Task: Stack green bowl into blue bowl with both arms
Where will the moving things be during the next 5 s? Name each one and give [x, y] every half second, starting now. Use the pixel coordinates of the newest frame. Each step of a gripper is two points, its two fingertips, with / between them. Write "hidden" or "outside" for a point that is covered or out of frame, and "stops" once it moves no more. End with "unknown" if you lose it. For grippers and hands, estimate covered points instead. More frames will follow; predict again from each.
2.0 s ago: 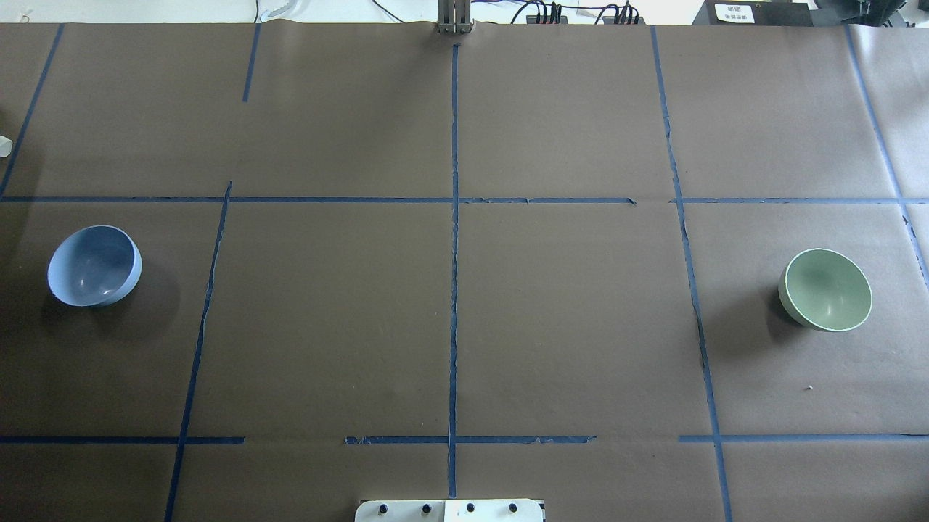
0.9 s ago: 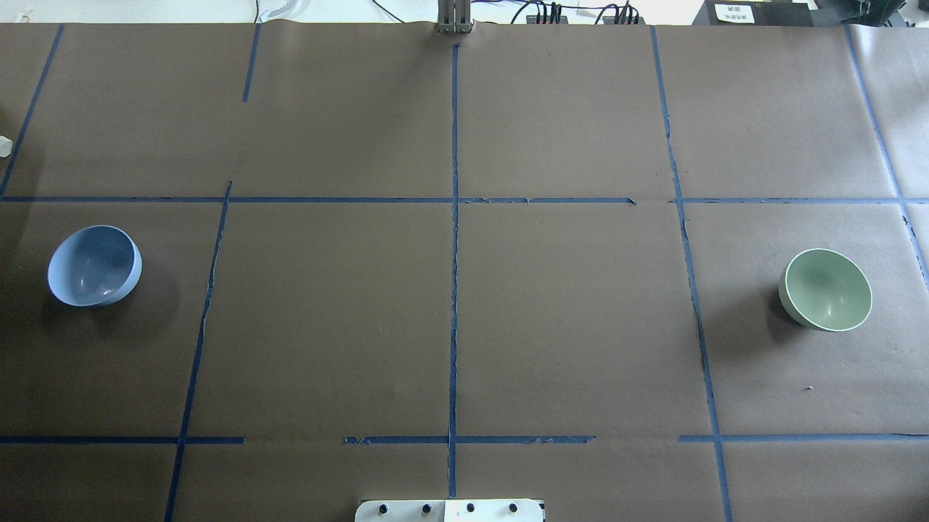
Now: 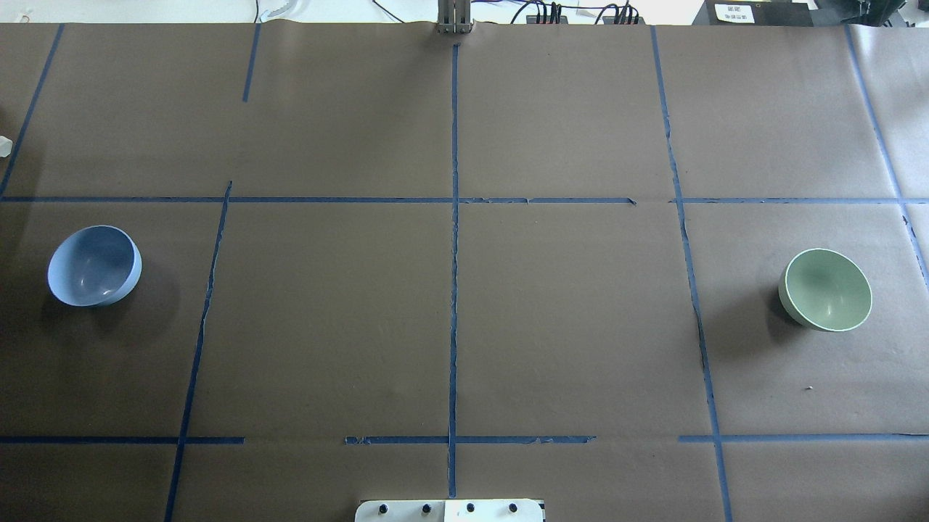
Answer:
blue bowl: [94, 265] [94, 265] [94, 265] [94, 265] [116, 258] [185, 236] [306, 246] [412, 275] [452, 284] stops
robot's left gripper: outside outside/[38, 258] [4, 263]/[55, 266] [27, 260]/[70, 262] [54, 264]/[73, 265] [122, 239]/[124, 239] [280, 258]/[283, 258] [396, 293]/[398, 293] [414, 293]/[417, 292] [395, 286]/[435, 282] [362, 263]/[416, 252]

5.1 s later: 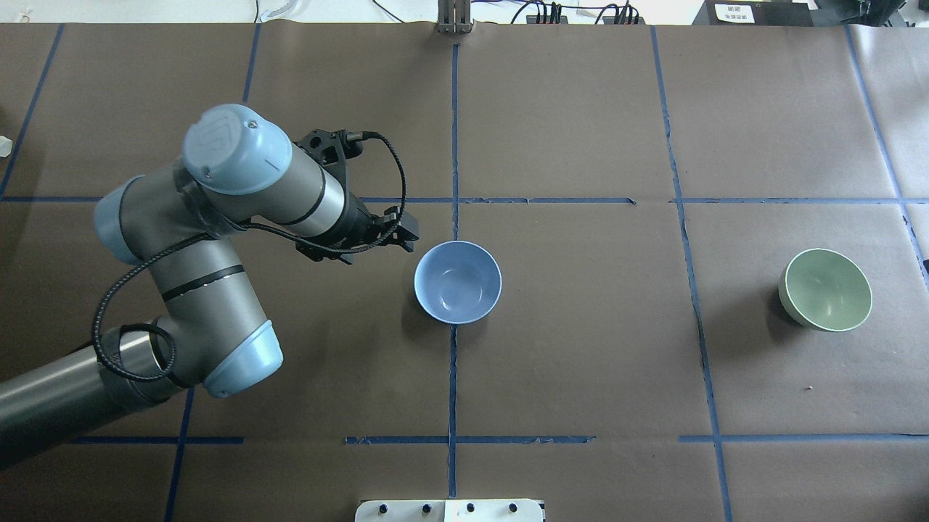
green bowl: [824, 290] [824, 290] [824, 290] [781, 276] [721, 258] [607, 247] [521, 253] [447, 262] [450, 268] [456, 271] [468, 278]
robot's left gripper: [347, 256]/[402, 244] [250, 225]/[305, 219] [180, 219]/[236, 218] [126, 218]/[182, 222] [78, 220]/[134, 227] outside/[54, 231] outside/[34, 232] stops
robot's right gripper: [917, 282]/outside [857, 299]/[905, 296] [839, 308]/[881, 307] [819, 306]/[832, 306] [740, 277]/[742, 278] [576, 274]/[578, 275] [485, 280]/[488, 281] [482, 290]/[485, 291] [483, 294]/[486, 295] [486, 295]/[490, 296] [482, 277]/[517, 292]

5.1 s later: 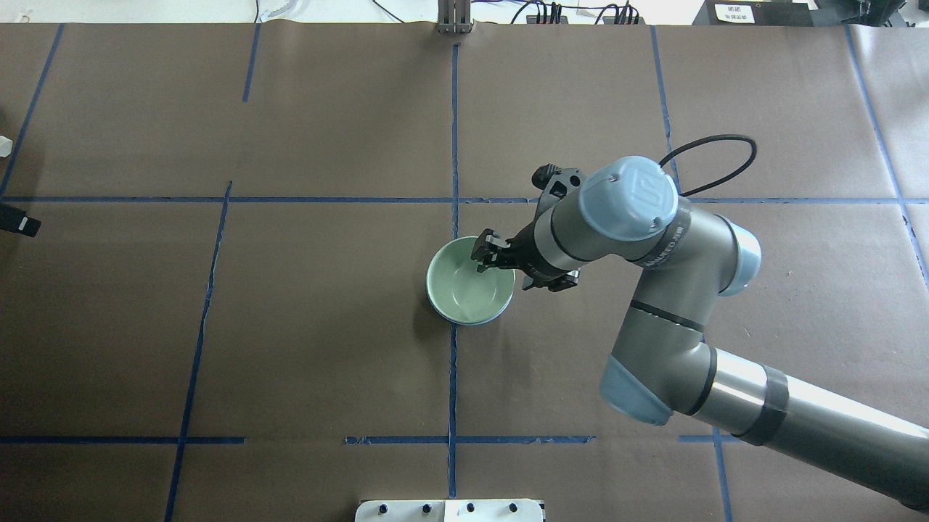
robot's left gripper: outside/[33, 232] outside/[22, 236] outside outside outside outside outside stops
robot's right gripper: [491, 269]/[533, 287] [583, 234]/[633, 261] [782, 245]/[837, 255] outside outside outside outside outside stops

